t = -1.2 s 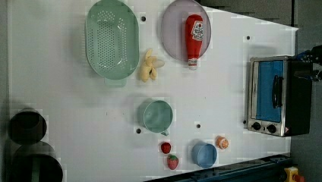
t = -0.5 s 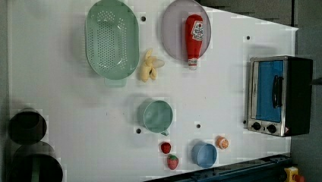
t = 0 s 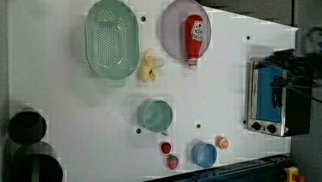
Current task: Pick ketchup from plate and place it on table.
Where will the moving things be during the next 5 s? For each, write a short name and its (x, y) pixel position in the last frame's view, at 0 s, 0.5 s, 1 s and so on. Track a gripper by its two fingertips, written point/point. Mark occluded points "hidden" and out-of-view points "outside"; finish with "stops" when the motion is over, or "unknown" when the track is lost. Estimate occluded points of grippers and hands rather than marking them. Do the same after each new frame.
red plush ketchup bottle: (194, 39) (194, 39) (194, 39) (194, 39) (193, 35) (192, 31) (212, 31) (257, 25) (285, 53) (262, 67) (238, 82)
black robot gripper: (255, 66)/(270, 84) (217, 68)/(235, 77) (199, 58)/(214, 64) (184, 48)/(196, 52) (183, 43)/(193, 46) (183, 38)/(191, 41) (202, 37)/(210, 39) (245, 30)/(254, 33) (272, 57)/(279, 59) (249, 70)/(257, 72) (227, 84)/(235, 86)

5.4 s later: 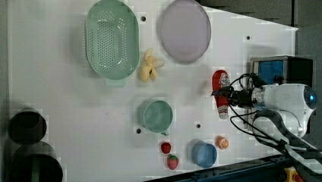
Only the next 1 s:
red plush ketchup bottle: (221, 92) (207, 94) (207, 94)
black robot gripper: (211, 94)/(220, 96) (213, 87)/(226, 98) (234, 82)/(248, 96)

